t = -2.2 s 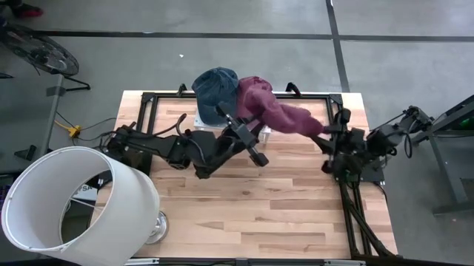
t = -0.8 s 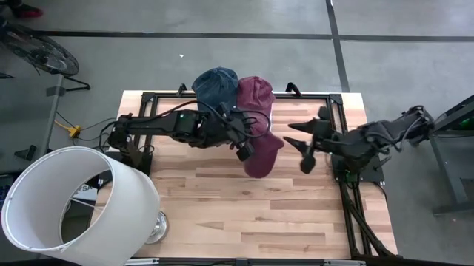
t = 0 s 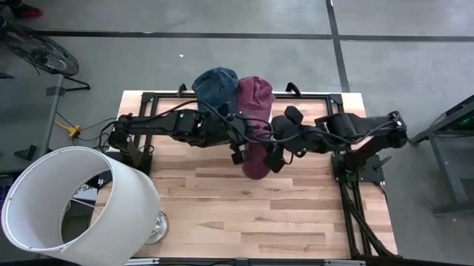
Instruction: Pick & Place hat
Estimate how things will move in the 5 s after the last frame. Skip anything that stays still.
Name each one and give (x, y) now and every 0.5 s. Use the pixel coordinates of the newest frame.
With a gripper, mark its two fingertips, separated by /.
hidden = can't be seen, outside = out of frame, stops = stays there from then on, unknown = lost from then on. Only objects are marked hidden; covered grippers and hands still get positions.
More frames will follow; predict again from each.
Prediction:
maroon baseball cap: (256, 148) (253, 146) (255, 146) (257, 145) (260, 145) (262, 140) (262, 137) (261, 120) (259, 100) (256, 97) (253, 99)
robot's left gripper: (250, 129)/(251, 131) (252, 129)/(252, 132) (252, 133)/(253, 135) (253, 132)/(254, 135) (254, 132)/(254, 135) (248, 124)/(250, 132) (236, 122)/(237, 131) (235, 121)/(236, 130) (238, 118)/(240, 127) (239, 113)/(241, 122) (239, 111)/(242, 120)
robot's right gripper: (257, 142)/(263, 129) (254, 143)/(262, 129) (251, 140)/(258, 127) (253, 134)/(256, 128) (254, 133)/(254, 133) (257, 130)/(257, 130) (261, 126)/(261, 126) (262, 105)/(262, 105) (263, 84)/(262, 84) (259, 81)/(259, 81) (257, 83)/(257, 83)

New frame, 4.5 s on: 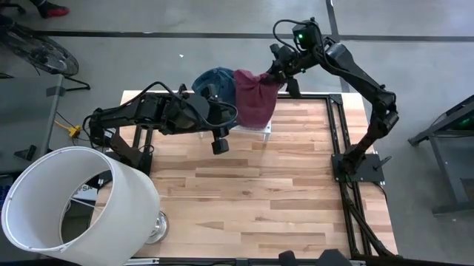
robot's left gripper: (239, 113)/(241, 122) (239, 111)/(242, 120) (240, 111)/(242, 120) (241, 110)/(243, 119) (241, 110)/(243, 119) (241, 110)/(243, 119) (241, 110)/(243, 119) (241, 110)/(243, 119) (239, 108)/(241, 117) (231, 102)/(233, 111) (187, 93)/(190, 103)
robot's right gripper: (259, 81)/(259, 81) (257, 83)/(257, 83) (254, 84)/(254, 84) (252, 83)/(252, 83) (253, 86)/(253, 85) (253, 87)/(253, 86) (254, 87)/(254, 84) (257, 85)/(257, 76) (258, 79)/(259, 70) (265, 72)/(267, 62) (293, 86)/(293, 81)

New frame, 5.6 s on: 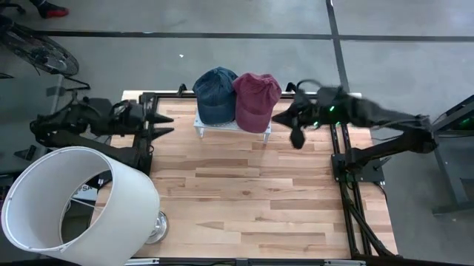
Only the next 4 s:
robot's left gripper: (175, 119)/(176, 127) (172, 131)/(172, 137) (171, 129)/(172, 133) (171, 124)/(172, 129) (171, 126)/(173, 130) (172, 132)/(174, 136) (176, 140)/(176, 140) (182, 152)/(182, 152) (185, 153)/(185, 153)
robot's right gripper: (272, 116)/(272, 116) (269, 130)/(269, 130) (290, 131)/(290, 131) (306, 133)/(306, 133) (298, 142)/(298, 142) (296, 147)/(296, 147) stops

